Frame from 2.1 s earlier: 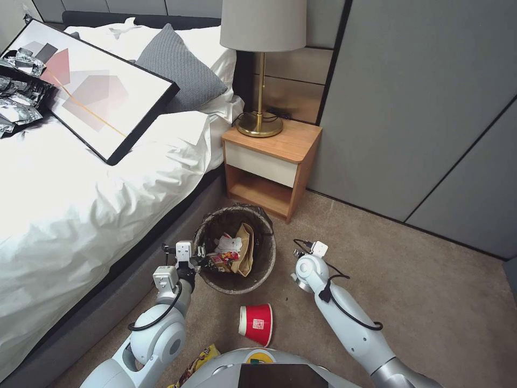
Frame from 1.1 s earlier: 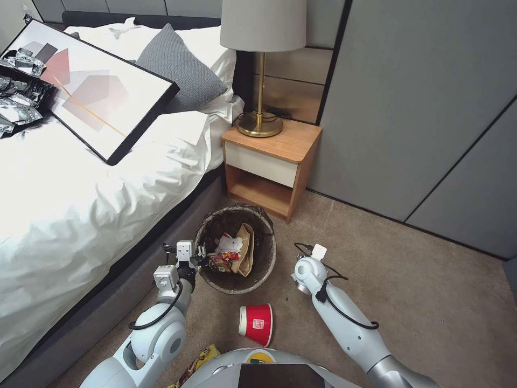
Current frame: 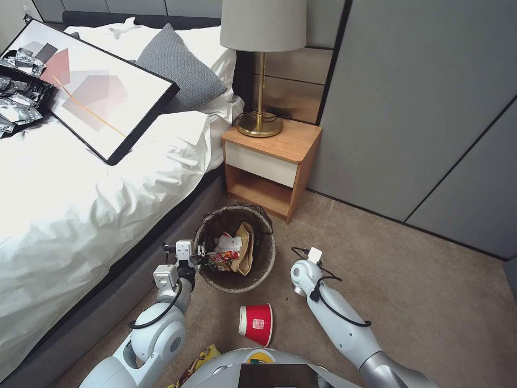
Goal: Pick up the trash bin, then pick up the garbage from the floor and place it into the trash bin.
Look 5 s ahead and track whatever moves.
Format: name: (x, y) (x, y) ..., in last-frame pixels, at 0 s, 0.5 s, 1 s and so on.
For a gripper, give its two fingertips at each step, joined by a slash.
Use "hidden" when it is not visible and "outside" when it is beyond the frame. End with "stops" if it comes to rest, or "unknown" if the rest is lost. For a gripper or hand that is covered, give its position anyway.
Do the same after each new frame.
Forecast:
clear plastic bottle with green label: hidden hidden hidden (336, 217) (348, 176) (313, 162) (271, 178) (247, 206) (240, 218) (240, 226) (232, 251)
robot's right gripper: (318, 270)/(304, 262) (315, 267)/(307, 263) (318, 253)/(313, 250) (342, 214)/(335, 211) (357, 168)/(349, 166) (320, 149)/(311, 149) (272, 174)/(264, 178) (247, 204)/(239, 209) (241, 217)/(233, 222) (242, 221)/(232, 228) (253, 222)/(228, 239)

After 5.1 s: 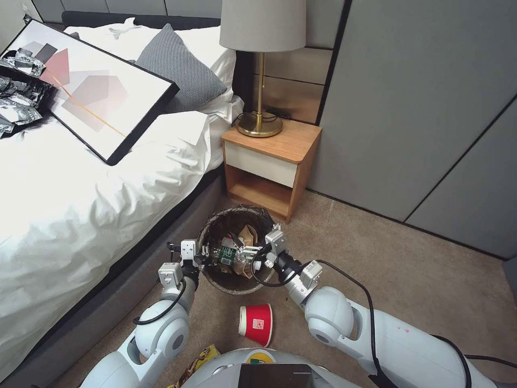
red paper cup: (256, 324) (256, 324) (256, 324) (256, 324) (256, 324) (256, 324) (263, 325) (271, 326) (279, 327) (287, 329) (291, 330)
robot's right gripper: (255, 221)/(228, 239) (267, 199)/(238, 215) (328, 164)/(294, 170) (359, 180)/(323, 182) (363, 191)/(328, 192) (361, 216)/(325, 218) (353, 219)/(319, 220) (346, 222)/(313, 224) stops

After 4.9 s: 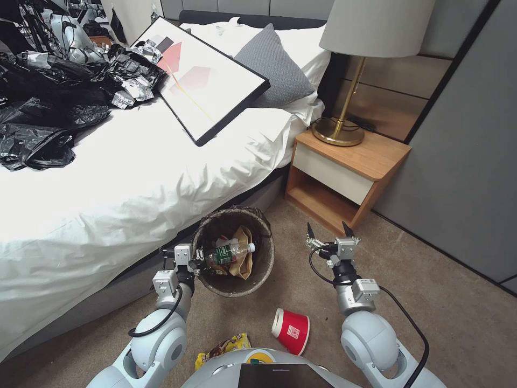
red paper cup: (291, 331) (292, 329) (291, 315) (288, 302) (288, 293) stops
robot's right gripper: (342, 223)/(309, 223) (344, 223)/(310, 224) (345, 222)/(311, 222) (344, 222)/(311, 222) (344, 223)/(311, 223) (340, 227)/(307, 228) (329, 229)/(301, 236) (319, 245)/(296, 260) (303, 262)/(283, 278) (293, 269)/(273, 286) (292, 277)/(273, 294)

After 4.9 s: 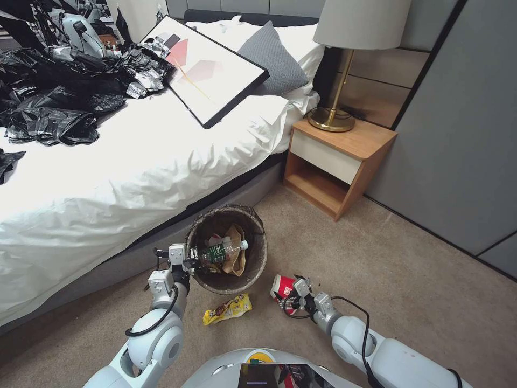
red paper cup: (288, 293) (288, 293) (288, 293) (290, 290) (293, 288) (296, 279) (310, 237) (298, 192) (270, 182) (227, 221) (230, 233)
robot's right gripper: (293, 277)/(273, 293) (292, 279)/(272, 295) (292, 281)/(273, 296) (287, 280)/(274, 290) (283, 281)/(279, 284) (282, 279)/(282, 280) (293, 250)/(293, 250) (311, 169)/(311, 169) (256, 169)/(256, 169) (222, 215)/(222, 215) (219, 238)/(219, 238)

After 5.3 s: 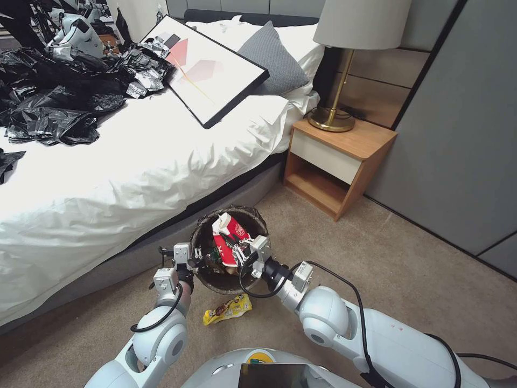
red paper cup: (231, 239) (236, 257) (236, 260) (234, 259) stops
robot's right gripper: (222, 235)/(222, 235) (231, 228)/(218, 239) (256, 191)/(227, 208) (322, 167)/(288, 175) (349, 195)/(316, 196) (341, 207)/(309, 209) (337, 207)/(305, 209) (335, 209)/(303, 210) stops

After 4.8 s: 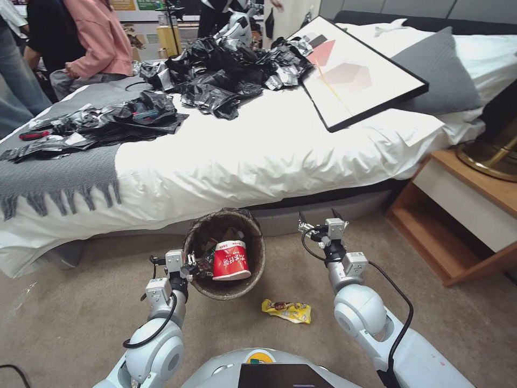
robot's right gripper: (332, 208)/(301, 210) (331, 209)/(300, 210) (338, 206)/(306, 209) (332, 207)/(303, 216) (320, 228)/(297, 242) (313, 252)/(295, 272) (305, 277)/(290, 301) (297, 287)/(282, 310) (294, 293)/(279, 316) (290, 295)/(275, 318) (288, 299)/(273, 321)

